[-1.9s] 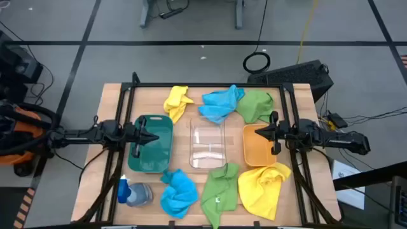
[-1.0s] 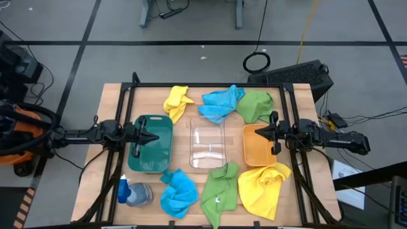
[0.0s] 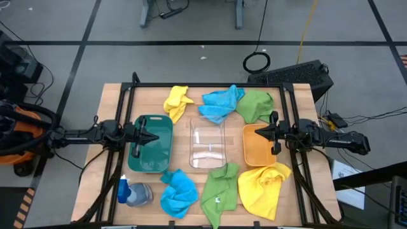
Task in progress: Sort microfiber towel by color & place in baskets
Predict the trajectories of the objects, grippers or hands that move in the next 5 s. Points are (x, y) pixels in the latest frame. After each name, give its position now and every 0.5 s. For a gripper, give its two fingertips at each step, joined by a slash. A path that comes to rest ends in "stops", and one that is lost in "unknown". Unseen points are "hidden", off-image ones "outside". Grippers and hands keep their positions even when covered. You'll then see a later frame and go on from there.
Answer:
robot's right gripper: (255, 132)/(255, 132) (255, 132)/(255, 132) (255, 132)/(255, 132) (255, 131)/(255, 131) (255, 131)/(255, 131) (255, 131)/(255, 131) (261, 127)/(261, 127) (269, 114)/(269, 114) (256, 113)/(256, 113) (252, 99)/(252, 99) (249, 103)/(254, 98)

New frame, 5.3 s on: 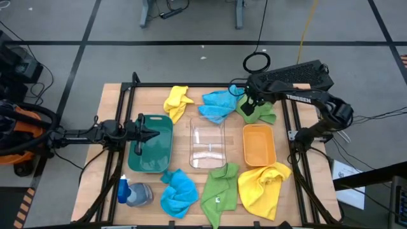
green microfiber towel: (255, 106) (256, 107) (256, 109) (244, 108) (231, 107) (208, 124) (189, 134) (185, 133) (191, 126) (191, 128) (191, 130)
robot's left gripper: (160, 134)/(160, 134) (161, 136)/(161, 137) (162, 137)/(162, 137) (160, 134)/(160, 134) (158, 129)/(158, 132) (158, 117)/(157, 128) (166, 117)/(165, 128) (183, 129)/(181, 140) (184, 124)/(184, 134) (186, 130)/(186, 130) (185, 125)/(185, 125)
robot's right gripper: (248, 106)/(257, 99) (249, 113)/(258, 106) (253, 112)/(254, 111) (247, 104)/(247, 104) (232, 110)/(232, 109) (206, 130)/(206, 129) (189, 140)/(189, 139) (188, 129)/(188, 128) (185, 130)/(188, 124) (183, 133)/(189, 122) (187, 142)/(192, 129)

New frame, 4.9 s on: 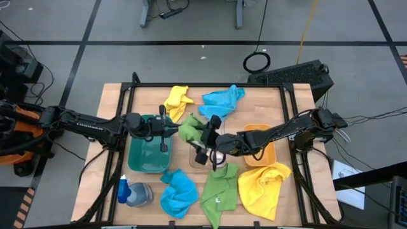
green microfiber towel: (191, 130) (191, 130) (189, 130) (202, 129) (216, 135) (226, 135) (235, 133) (242, 133) (246, 134) (250, 136) (254, 136)
robot's left gripper: (185, 126)/(185, 127) (185, 126)/(185, 126) (185, 131)/(184, 135) (186, 130)/(184, 141) (186, 130)/(184, 142) (185, 136)/(183, 147) stops
robot's right gripper: (187, 140)/(192, 128) (186, 141)/(192, 128) (189, 133)/(190, 130) (204, 131)/(204, 131) (220, 138)/(220, 137) (226, 140)/(226, 139) (237, 135)/(237, 134) (246, 136)/(246, 135) (248, 135)/(249, 134) (253, 138)/(254, 137) (254, 135)/(254, 135)

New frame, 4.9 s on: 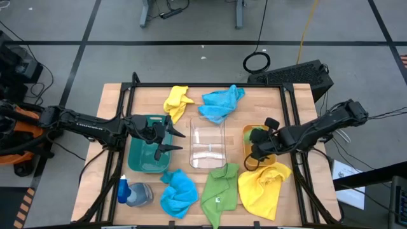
green microfiber towel with tag: (219, 192) (219, 192) (219, 192) (219, 192) (219, 192) (219, 192) (219, 192) (219, 192) (219, 193) (224, 197) (219, 179)
robot's right gripper: (255, 137)/(256, 136) (255, 138)/(258, 134) (257, 142)/(263, 133) (260, 140)/(261, 138) (262, 144)/(262, 144) (254, 145)/(255, 143) (235, 174)/(236, 167) (228, 181)/(230, 168) (229, 186)/(230, 174) (231, 182)/(231, 181) (229, 173)/(229, 172)

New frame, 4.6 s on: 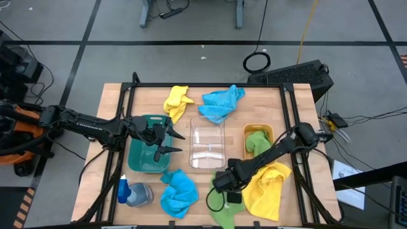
green microfiber towel with tag: (226, 198) (217, 174) (207, 154) (195, 146) (190, 147) (188, 150) (187, 152) (186, 148) (186, 148) (187, 149) (194, 144)
robot's left gripper: (185, 139)/(182, 150) (185, 141)/(181, 152) (186, 147)/(183, 159) (188, 148)/(185, 161) (187, 136)/(187, 149) (187, 136)/(188, 148) (188, 147)/(188, 148) (187, 140)/(187, 141) (187, 145)/(187, 145) (188, 146)/(187, 154) (182, 140)/(181, 151)
robot's right gripper: (232, 185)/(232, 184) (228, 168)/(228, 167) (217, 145)/(218, 143) (205, 136)/(205, 135) (194, 138)/(194, 137) (189, 152)/(191, 142) (194, 160)/(197, 145) (189, 155)/(194, 140) (186, 148)/(190, 138) (190, 141)/(191, 139) (199, 136)/(199, 135)

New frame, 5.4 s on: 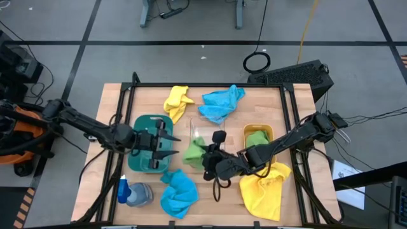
green microfiber towel with tag: (196, 153) (196, 146) (197, 144) (196, 143) (193, 142) (188, 141) (188, 148) (188, 151) (226, 146) (256, 151) (256, 149)
robot's left gripper: (180, 141)/(178, 152) (191, 142)/(190, 153) (190, 144)/(188, 155) (192, 143)/(190, 153) (192, 141)/(192, 142) (189, 140)/(189, 140) (190, 145)/(190, 145) (189, 146)/(189, 151) (185, 140)/(184, 150) (186, 139)/(185, 149) (187, 135)/(186, 145)
robot's right gripper: (197, 148)/(197, 146) (198, 141)/(199, 139) (198, 140)/(200, 136) (197, 140)/(199, 136) (192, 151)/(196, 140) (191, 155)/(195, 142) (187, 153)/(191, 140) (191, 149)/(191, 147) (229, 140)/(230, 139) (258, 141)/(259, 140) (259, 144)/(260, 143)

